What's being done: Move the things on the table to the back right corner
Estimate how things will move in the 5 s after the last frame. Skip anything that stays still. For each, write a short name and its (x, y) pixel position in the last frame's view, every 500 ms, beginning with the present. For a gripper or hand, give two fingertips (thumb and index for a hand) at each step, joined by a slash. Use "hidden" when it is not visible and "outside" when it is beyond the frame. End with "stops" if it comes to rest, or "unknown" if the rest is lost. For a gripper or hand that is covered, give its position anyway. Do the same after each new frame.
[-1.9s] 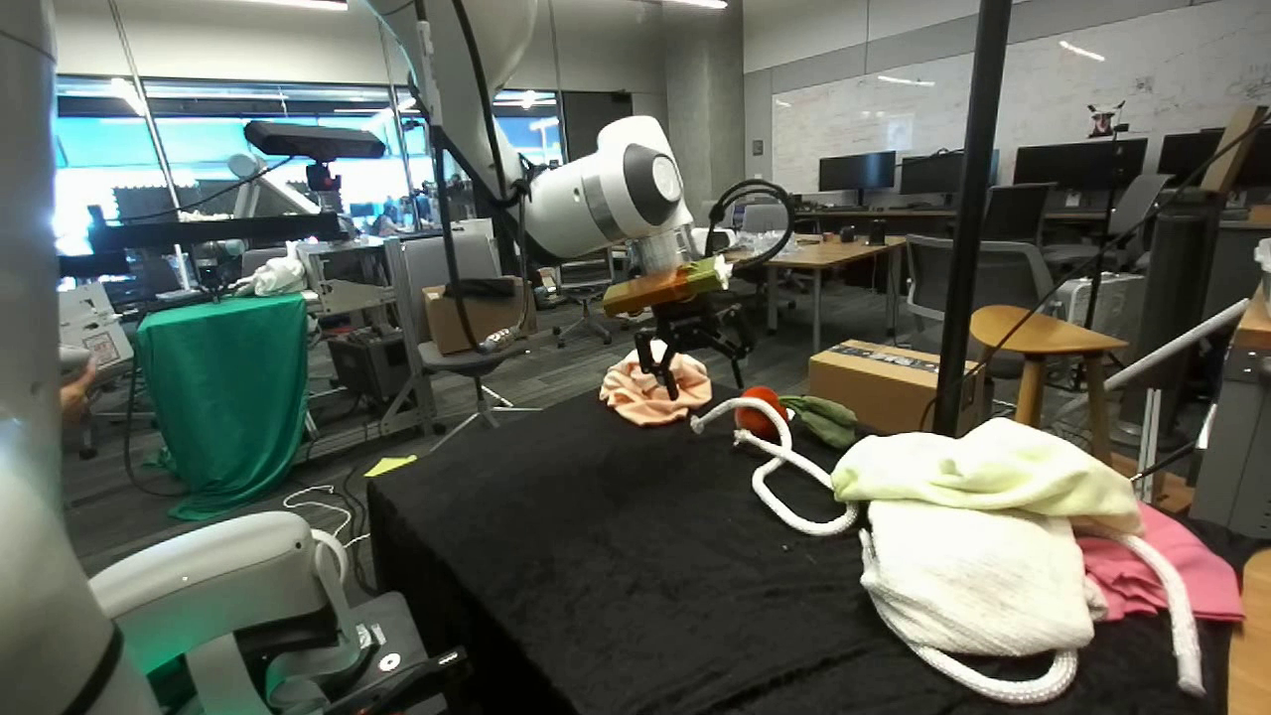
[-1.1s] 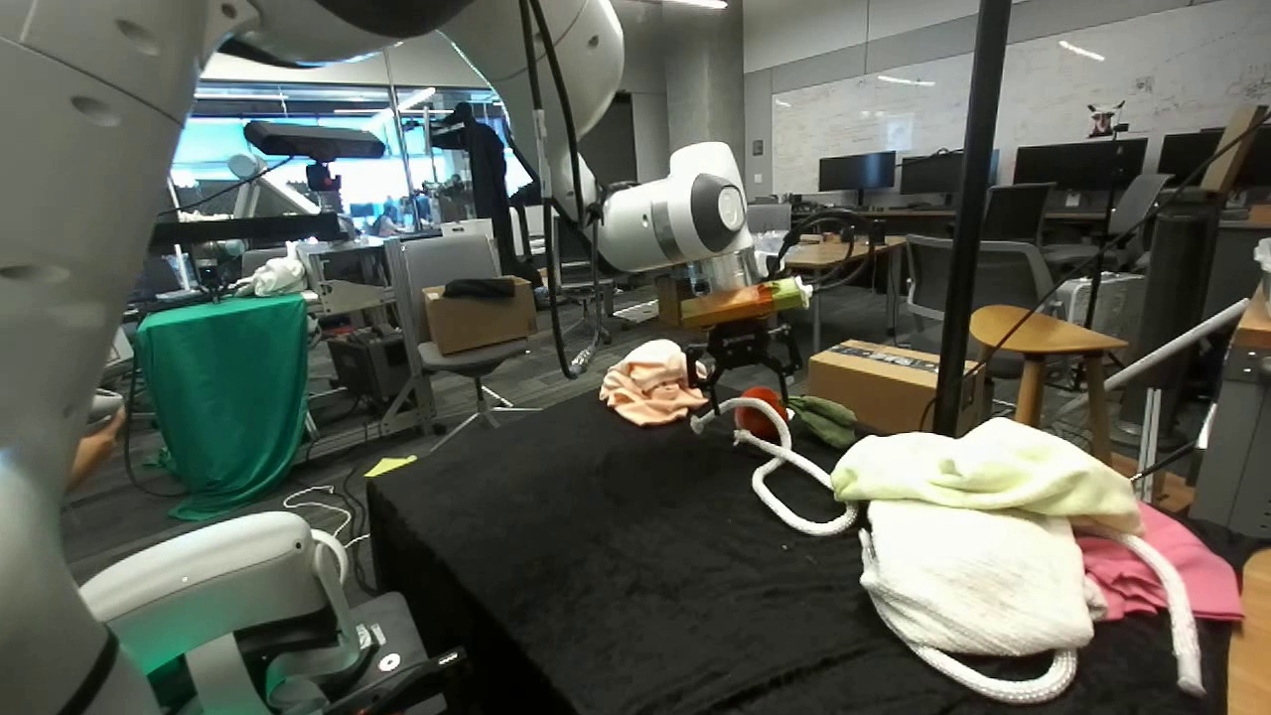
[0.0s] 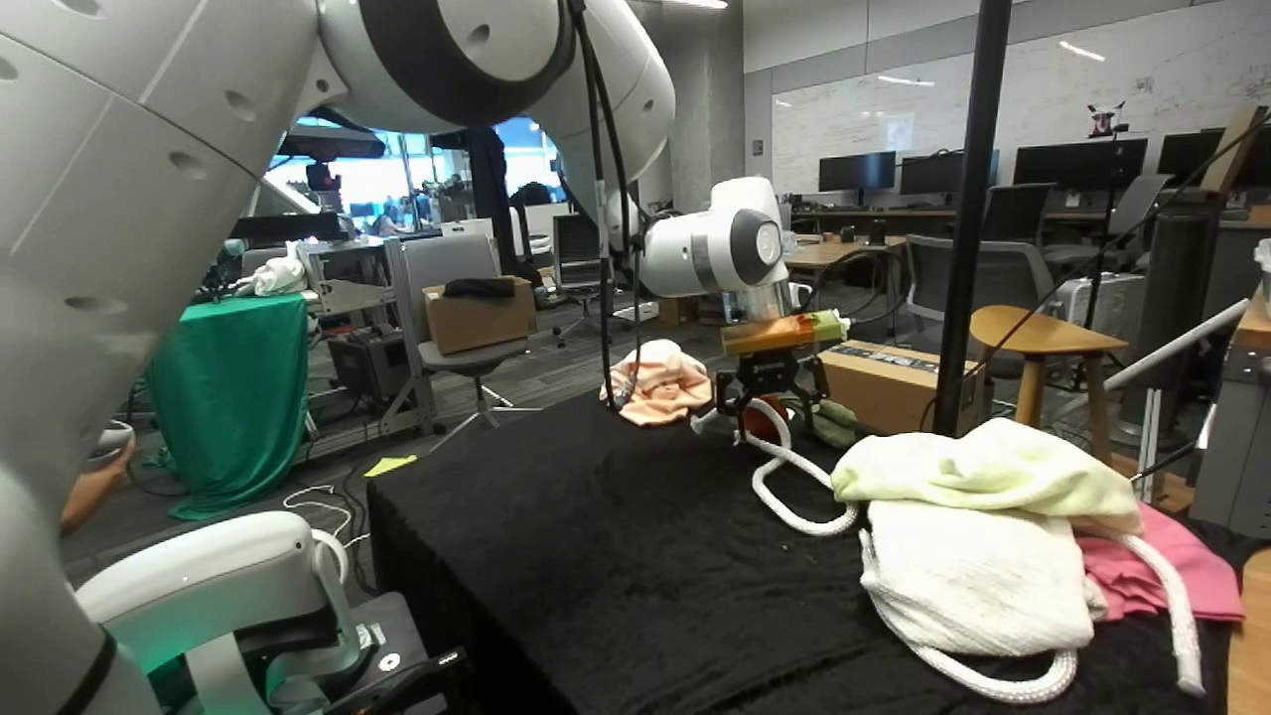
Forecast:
white rope: (949, 556) (949, 556) (949, 556) (949, 556) (950, 555) (951, 554) (952, 552) (961, 549) (974, 547) (994, 553) (1002, 559)
gripper: (805, 428)/(744, 437) (814, 437)/(753, 445) (819, 439)/(758, 447) (812, 446)/(773, 451) (802, 448)/(779, 450) (793, 445)/(785, 446) (794, 433)/(786, 433) (810, 402)/(801, 403) (888, 403)/(878, 403) (967, 443)/(957, 440) (988, 498)/(971, 488)

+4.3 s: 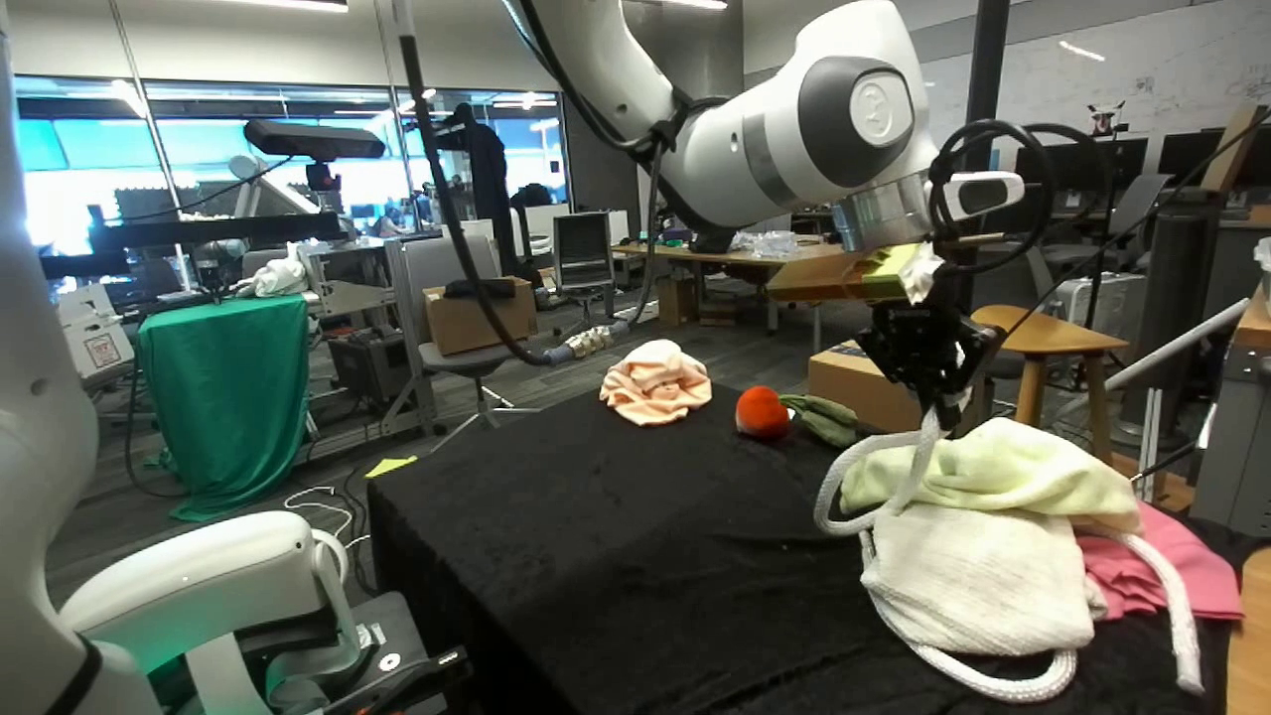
human hand: outside outside outside outside outside outside outside (138, 368)/(196, 372) (143, 382)/(201, 383) (147, 397)/(204, 396) (144, 414)/(201, 414)
gripper: (947, 426)/(936, 424) (986, 483)/(978, 478) (980, 507)/(945, 486) (946, 474)/(898, 453) (862, 393)/(819, 388) (766, 364)/(721, 365) (732, 362)/(684, 361) (743, 378)/(693, 375) (749, 377)/(699, 375) (759, 380)/(709, 377) (769, 399)/(719, 394)

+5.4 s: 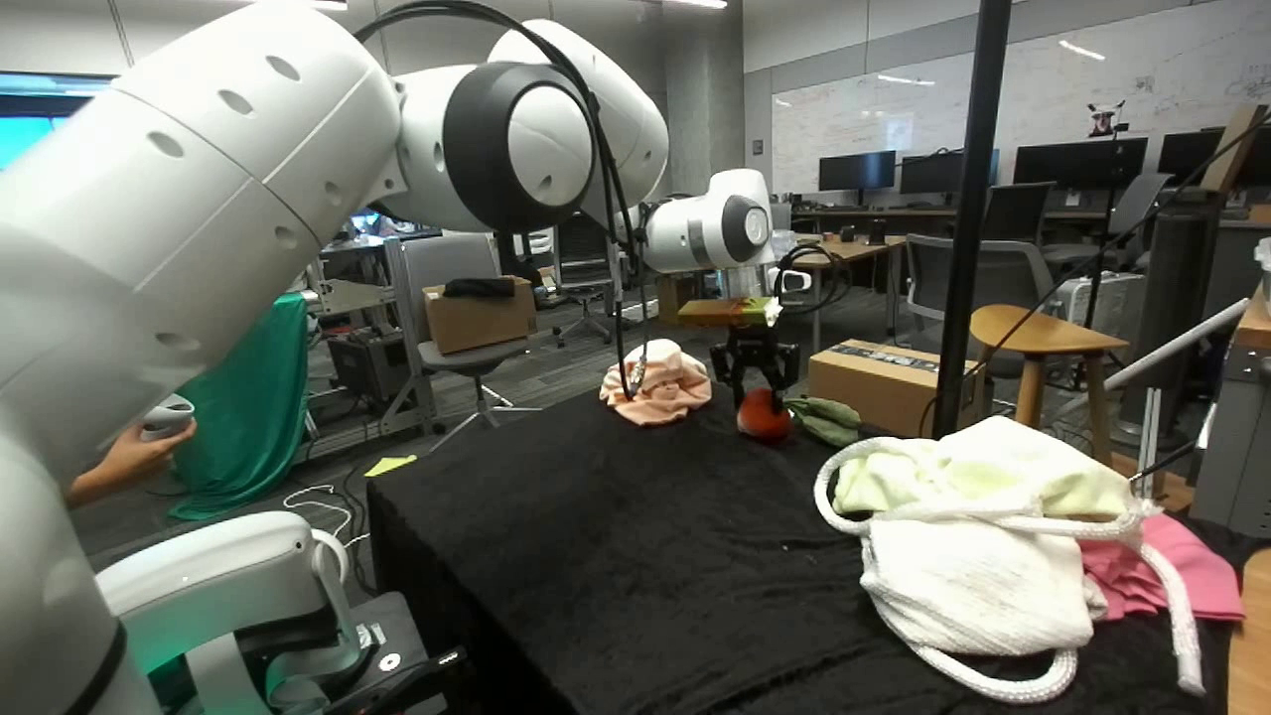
red plush radish with green leaves: (788, 417) (808, 408) (827, 399) (860, 393) (939, 417) (980, 474) (956, 499) (958, 501) (953, 502) (944, 503) (937, 505)
gripper: (775, 411)/(739, 407) (768, 411)/(758, 410) (778, 393)/(771, 392) (831, 370)/(823, 369) (925, 392)/(916, 390) (951, 472)/(942, 468) (915, 502)/(908, 499) (924, 506)/(898, 493) (943, 466)/(889, 449) (926, 413)/(873, 405) (849, 372)/(801, 372)

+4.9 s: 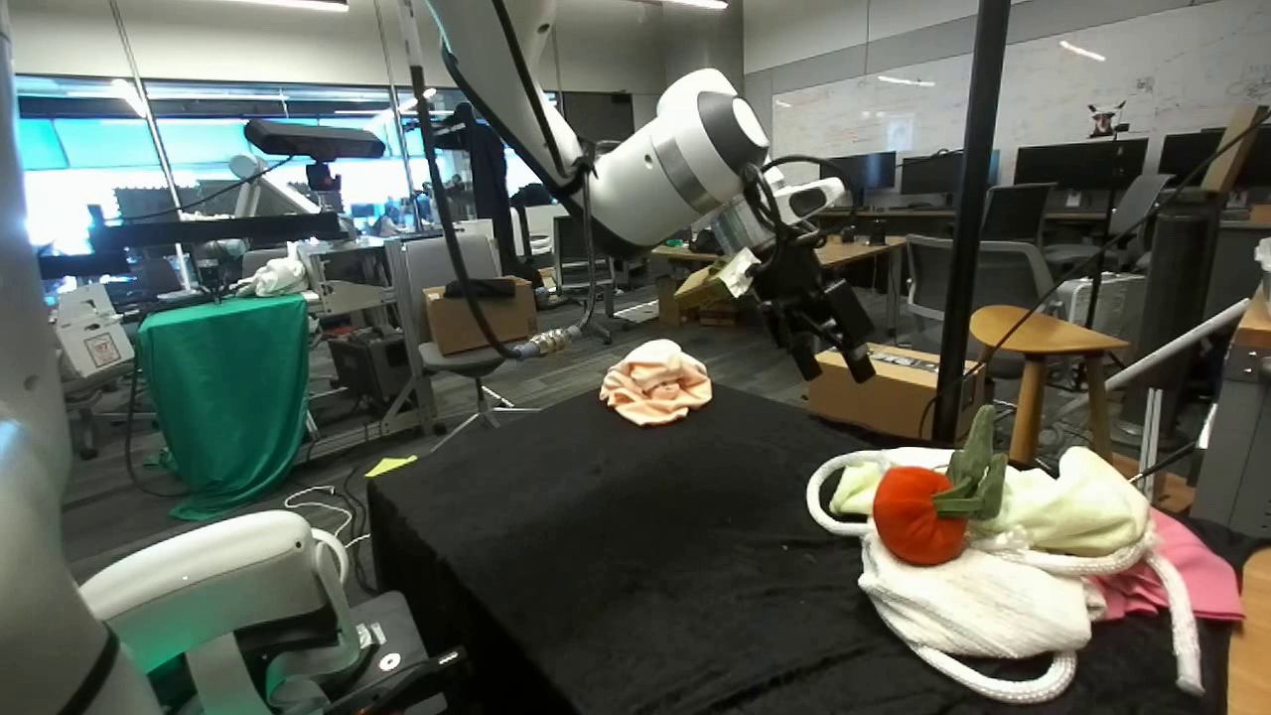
peach cloth: (655, 385) (655, 385) (655, 385) (655, 385) (655, 385) (655, 385) (655, 386) (655, 387) (655, 387) (649, 381) (667, 355)
human hand: outside (88, 291)/(148, 297) (151, 300)/(200, 299) (166, 324)/(211, 318) (179, 344)/(216, 328) outside outside outside outside outside outside
gripper: (865, 378)/(817, 377) (739, 336)/(694, 345) (679, 324)/(633, 332) (665, 346)/(618, 347) (657, 356)/(608, 351) (673, 358)/(626, 353) (681, 365)/(636, 364) (678, 374)/(638, 374) (667, 382)/(652, 382) (643, 365)/(636, 365) (676, 305)/(668, 306)

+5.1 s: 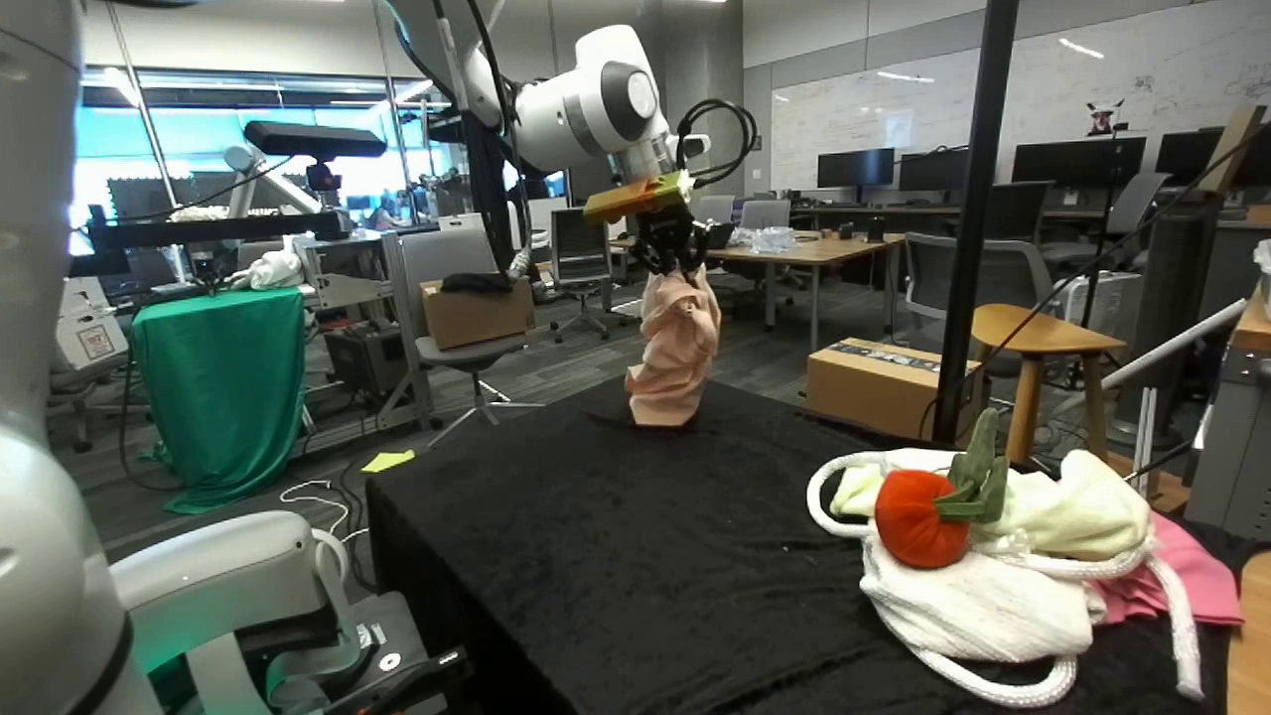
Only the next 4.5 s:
red plush radish with green leaves: (937, 505) (937, 505) (937, 505) (943, 510) (959, 531) stops
peach cloth: (673, 348) (803, 353) (933, 357) (1024, 383) (1101, 515) (1120, 562) stops
gripper: (691, 292)/(684, 293) (775, 262)/(766, 262) (912, 272)/(901, 271) (1024, 316)/(1012, 310) (1068, 337)/(1023, 314) (1019, 342)/(962, 320) (835, 361)/(782, 347) (631, 329)/(587, 329) (538, 306)/(493, 314) (534, 302)/(488, 309)

